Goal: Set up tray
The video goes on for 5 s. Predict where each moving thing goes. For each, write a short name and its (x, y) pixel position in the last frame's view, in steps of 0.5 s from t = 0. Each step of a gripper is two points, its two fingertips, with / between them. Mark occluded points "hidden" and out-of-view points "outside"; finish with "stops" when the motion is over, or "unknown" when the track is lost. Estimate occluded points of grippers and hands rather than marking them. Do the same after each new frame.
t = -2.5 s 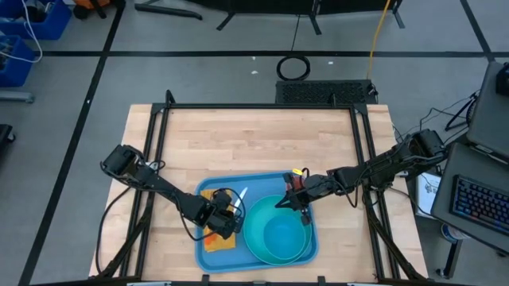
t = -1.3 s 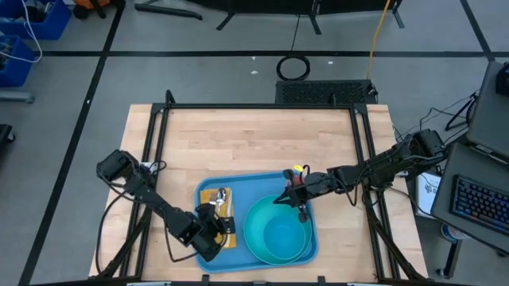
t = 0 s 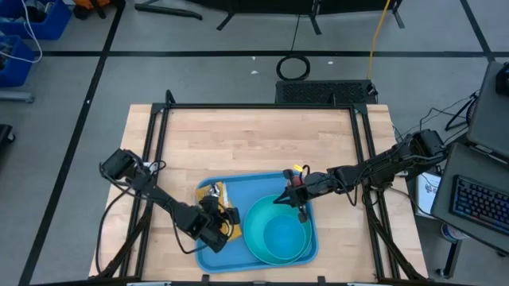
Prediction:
robot's left gripper: (226, 213)/(236, 212) (232, 201)/(240, 206) (234, 204)/(242, 217) (238, 206)/(245, 219) (243, 196)/(251, 208) (241, 195)/(250, 206) (242, 204)/(250, 215) (227, 219)/(238, 224) (223, 209)/(236, 210) (234, 216)/(242, 217) (224, 219)/(233, 220)
robot's right gripper: (273, 202)/(273, 202) (275, 199)/(275, 199) (279, 191)/(279, 191) (279, 190)/(279, 190) (282, 191)/(282, 191) (292, 181)/(292, 181) (304, 180)/(304, 180) (303, 184)/(303, 184) (305, 193)/(305, 193) stops

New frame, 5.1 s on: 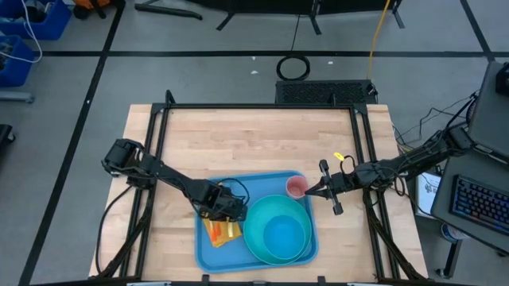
robot's left gripper: (224, 220)/(233, 220) (223, 220)/(230, 220) (226, 219)/(229, 219) (227, 217)/(230, 218) (230, 218)/(233, 217) (228, 221)/(231, 219) (230, 217)/(232, 216) (227, 216)/(229, 214) (226, 215)/(229, 213) (226, 217)/(235, 213) (222, 232)/(230, 234)

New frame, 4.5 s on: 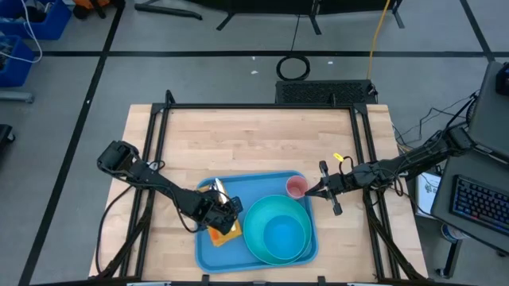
green plate: (277, 230) (277, 230) (277, 230) (277, 230) (277, 230) (277, 230) (277, 230) (273, 230) (270, 231) (269, 231) (258, 226)
blue bowl: (284, 236) (284, 236) (284, 236) (284, 236) (284, 236) (284, 236) (283, 236) (280, 238) (276, 238) (274, 238) (263, 234)
robot's left gripper: (226, 217)/(235, 213) (222, 232)/(230, 234) (226, 221)/(232, 231) (242, 209)/(247, 220) (252, 211)/(257, 222) (253, 228)/(255, 239) (246, 232)/(248, 243) (242, 243)/(242, 243) (233, 246)/(233, 246) stops
robot's right gripper: (305, 194)/(305, 194) (305, 195)/(305, 195) (305, 195)/(305, 195) (301, 180)/(301, 180) (309, 205)/(309, 205) (320, 217)/(320, 217) (316, 234)/(316, 234) (312, 235)/(312, 235) (308, 239)/(308, 239) (301, 243)/(301, 243) (290, 240)/(290, 240)

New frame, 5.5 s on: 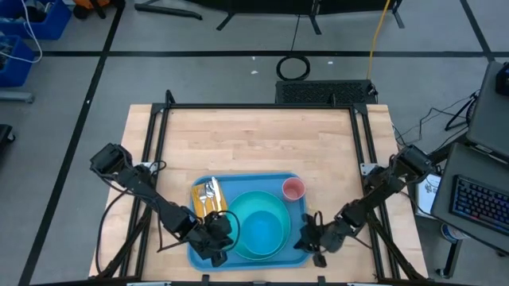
knife with cream handle: (220, 204) (220, 204) (220, 204) (220, 204) (219, 211) (218, 217) (217, 222) stops
yellow napkin: (212, 212) (212, 212) (212, 212) (212, 212) (211, 218) (210, 223) (208, 227) stops
fork with orange handle: (205, 213) (205, 213) (205, 213) (205, 213) (204, 219) (202, 224) (201, 229) stops
spoon with orange handle: (214, 208) (214, 208) (214, 208) (214, 208) (213, 214) (211, 219) (210, 224) stops
robot's left gripper: (233, 242)/(233, 243) (217, 242)/(217, 243) (216, 238)/(220, 248) (216, 234)/(219, 242) (216, 240)/(216, 241) (208, 251)/(208, 251) (204, 253)/(204, 254) (206, 257)/(206, 258) (207, 259)/(207, 261) (208, 258)/(209, 259) (206, 255)/(208, 265)

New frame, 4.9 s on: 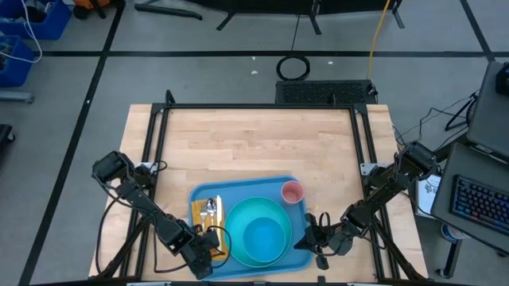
blue bowl: (264, 239) (264, 239) (264, 239) (260, 237) (256, 235) stops
robot's left gripper: (209, 254)/(211, 260) (207, 254)/(209, 271) (229, 248)/(225, 273) (231, 244)/(227, 268) (235, 236)/(233, 259) (235, 236)/(232, 260) (243, 215)/(244, 238) (271, 185)/(267, 205) (230, 165)/(226, 184) (211, 163)/(209, 181) (209, 163)/(209, 180)
robot's right gripper: (294, 248)/(294, 248) (294, 248)/(294, 248) (290, 241)/(290, 241) (282, 249)/(282, 249) (276, 241)/(276, 241) (281, 242)/(281, 242) (291, 221)/(291, 221) (317, 189)/(317, 189) (331, 175)/(331, 175) (328, 167)/(328, 167) (324, 163)/(324, 163)

